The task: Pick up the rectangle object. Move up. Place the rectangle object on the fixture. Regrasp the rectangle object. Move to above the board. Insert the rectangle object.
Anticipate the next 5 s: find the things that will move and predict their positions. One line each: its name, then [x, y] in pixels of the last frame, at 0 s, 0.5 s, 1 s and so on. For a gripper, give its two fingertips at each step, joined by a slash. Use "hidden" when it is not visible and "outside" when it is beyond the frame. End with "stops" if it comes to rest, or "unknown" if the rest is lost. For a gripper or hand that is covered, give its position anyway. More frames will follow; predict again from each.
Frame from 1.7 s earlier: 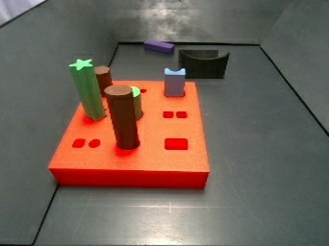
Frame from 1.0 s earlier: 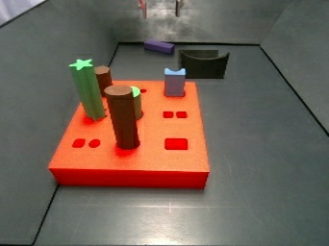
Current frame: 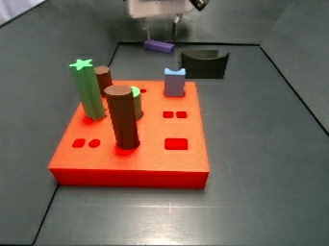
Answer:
purple rectangular block: [159, 47] [159, 47] [159, 47] [159, 47] [159, 49] [159, 44] [159, 37] [159, 25] [159, 11] hidden hidden
gripper: [174, 35]/[151, 38] [173, 42]/[152, 47] [172, 48]/[152, 53] [166, 50]/[157, 52] [166, 52]/[157, 54] [165, 51]/[156, 53] [166, 39]/[157, 41] [167, 27]/[157, 29] [168, 14]/[157, 16] outside outside

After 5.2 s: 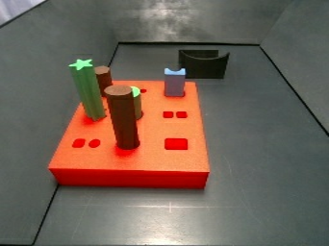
purple rectangular block: hidden [196, 1] [206, 3] [206, 4] [205, 13] [203, 35] [203, 56] [202, 60] stops
gripper: outside [205, 0]/[189, 2] [216, 6]/[200, 8] [218, 6]/[201, 7] [216, 14]/[200, 14] [213, 43]/[198, 42] [212, 60]/[198, 59] [223, 54]/[192, 54] [228, 31]/[195, 31] [235, 9]/[198, 6] [236, 3]/outside

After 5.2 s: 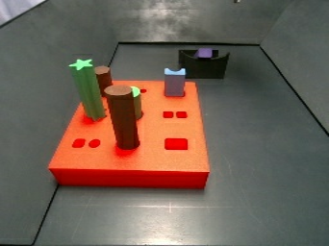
purple rectangular block: [202, 60] [202, 60] [202, 60] [202, 60] [202, 60] [202, 60] [202, 60] [202, 59] [203, 55] [208, 26] hidden
gripper: [236, 3]/outside [234, 2]/outside outside outside outside [224, 13]/[190, 12] [219, 37]/[188, 37] [217, 54]/[187, 54] [209, 52]/[196, 52] [214, 28]/[200, 28] outside

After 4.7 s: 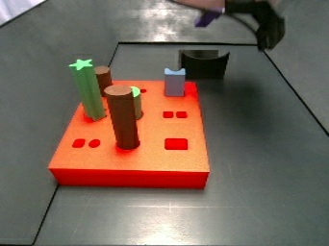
purple rectangular block: [210, 16] hidden hidden hidden hidden hidden hidden hidden [180, 71] [177, 104] [178, 113]
gripper: [216, 17]/[202, 16] outside outside outside outside outside outside [210, 16]/[177, 15] [197, 73]/[167, 74] [192, 106]/[165, 106] [190, 117]/[164, 117]

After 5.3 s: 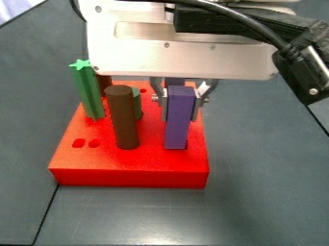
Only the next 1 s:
purple rectangular block: [179, 118] [180, 126] [180, 133]
gripper: [193, 118]/[167, 118] [194, 133]/[169, 131] [193, 136]/[169, 134]

